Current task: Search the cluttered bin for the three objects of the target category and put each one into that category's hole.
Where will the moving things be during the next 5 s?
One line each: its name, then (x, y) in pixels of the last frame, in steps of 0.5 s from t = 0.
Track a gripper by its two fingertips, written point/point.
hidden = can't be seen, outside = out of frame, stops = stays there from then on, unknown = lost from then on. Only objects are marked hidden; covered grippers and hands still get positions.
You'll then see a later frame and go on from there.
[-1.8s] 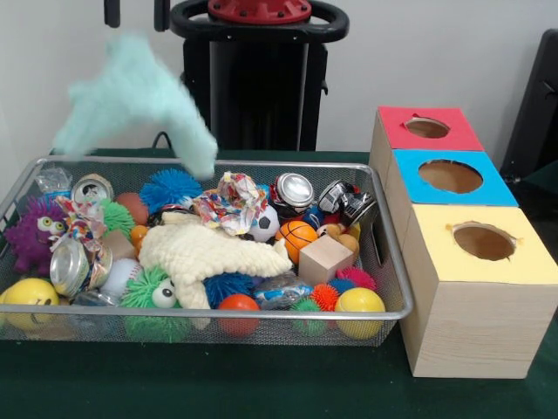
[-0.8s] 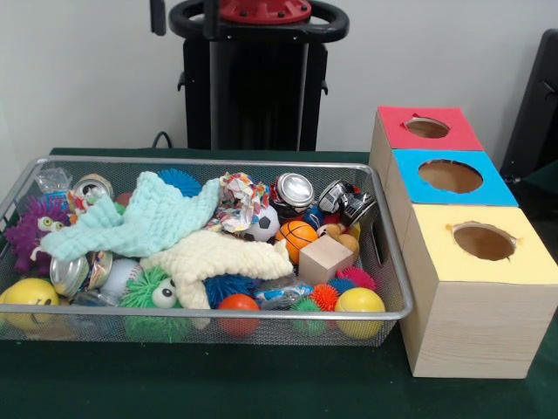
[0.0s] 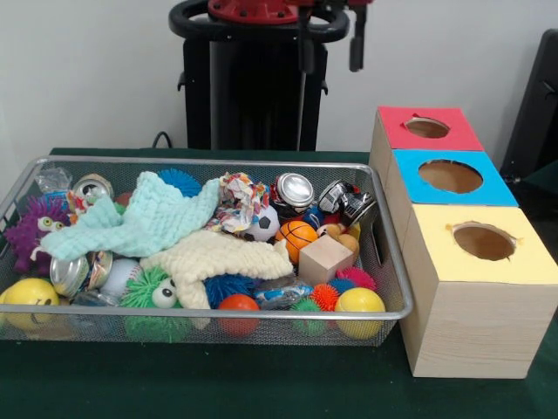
small brown plush animal: (340, 242) (340, 242) (340, 242) (340, 242) (340, 242) (340, 242) (340, 242) (343, 243) (348, 245) (350, 248) (349, 250)
gripper: (347, 69)/(311, 71) (382, 109)/(350, 112) (366, 134)/(335, 136) (345, 153)/(315, 153) (347, 181)/(318, 181) (347, 207)/(318, 207) (338, 221)/(310, 220) (339, 227)/(311, 226) (350, 233)/(323, 231) (349, 245)/(321, 242) (348, 246)/(321, 243)

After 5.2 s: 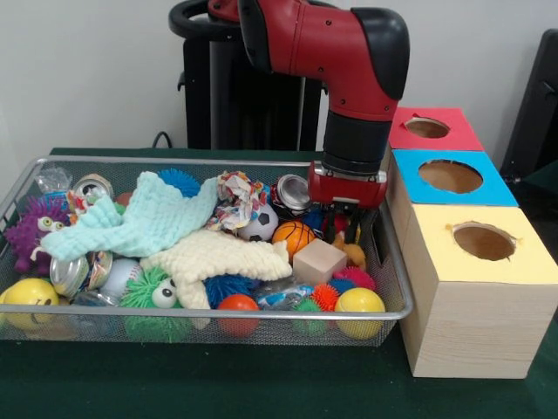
small brown plush animal: (348, 251) (347, 254) (347, 253) (354, 239) (366, 212) (378, 185) (400, 159) (423, 134) (418, 128) (401, 127) (407, 122)
gripper: (341, 247)/(325, 245) (333, 249)/(332, 249) (333, 247)/(333, 247) (343, 227)/(342, 226) (353, 199)/(352, 199) (362, 172)/(362, 172) (386, 148)/(385, 148) (409, 123)/(408, 123) (403, 118)/(403, 118) (389, 118)/(389, 118) (395, 112)/(394, 112)

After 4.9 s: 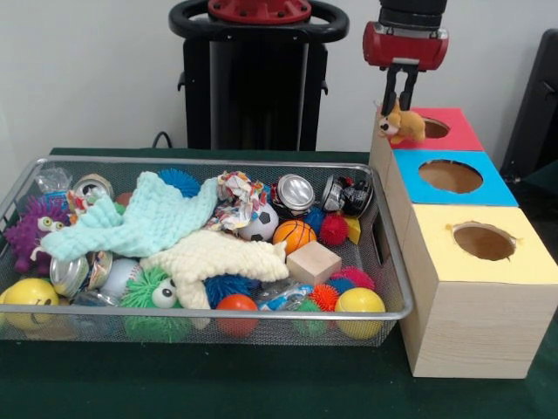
small brown plush animal: (402, 125) (419, 117) (426, 114) (425, 114) (420, 117) (418, 118) (428, 118) (432, 116) (432, 116) (430, 116) (428, 121)
gripper: (389, 115)/(389, 115) (406, 108)/(405, 108) (415, 103)/(415, 103) (414, 103)/(414, 103) (409, 106)/(409, 106) (406, 109)/(406, 109) (411, 108)/(410, 108) (422, 105)/(421, 104) (421, 104)/(420, 104) (421, 104)/(420, 104) (427, 104)/(402, 102)

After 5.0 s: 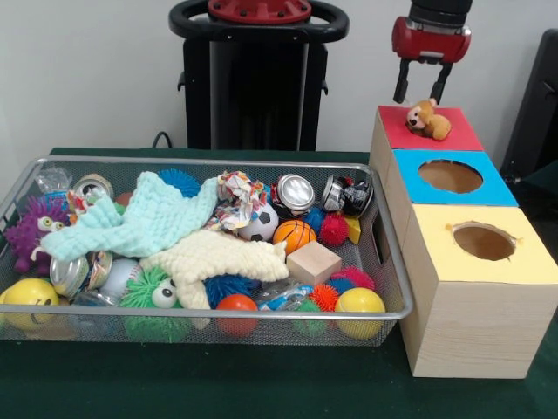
gripper: (423, 102)/(398, 100) (419, 101)/(395, 98) (415, 84)/(390, 82) (401, 73)/(401, 73) (409, 76)/(409, 76) (407, 89)/(407, 89) (401, 104)/(401, 104) (404, 117)/(404, 117) stops

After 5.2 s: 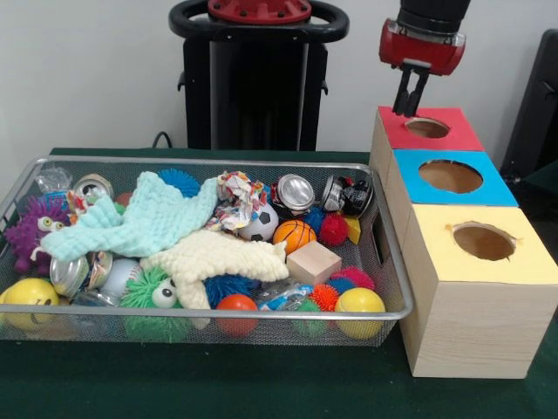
gripper: (398, 112)/(398, 112) (398, 102)/(398, 102) (426, 106)/(394, 100) (424, 123)/(390, 117) (398, 162)/(362, 155) (386, 180)/(350, 174) (380, 190)/(344, 185) (348, 200)/(312, 196) (314, 204)/(278, 199) (297, 204)/(261, 200) (257, 217)/(222, 214)

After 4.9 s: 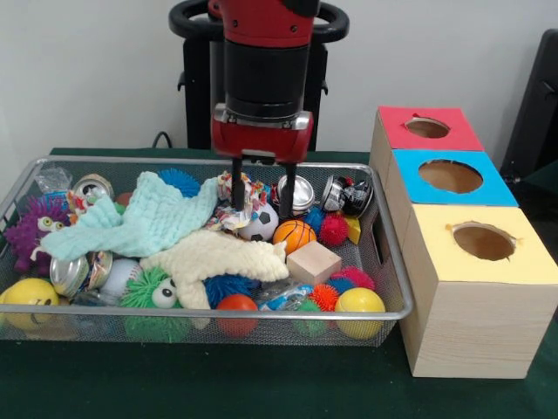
gripper: (276, 212)/(241, 208) (230, 221)/(196, 217) (216, 224)/(183, 221) (226, 224)/(192, 222) (228, 216)/(194, 215) (217, 215)/(182, 214) (207, 216)/(172, 216) (192, 221)/(156, 220) (179, 223)/(144, 223) (163, 237)/(129, 237) (152, 259)/(120, 259)

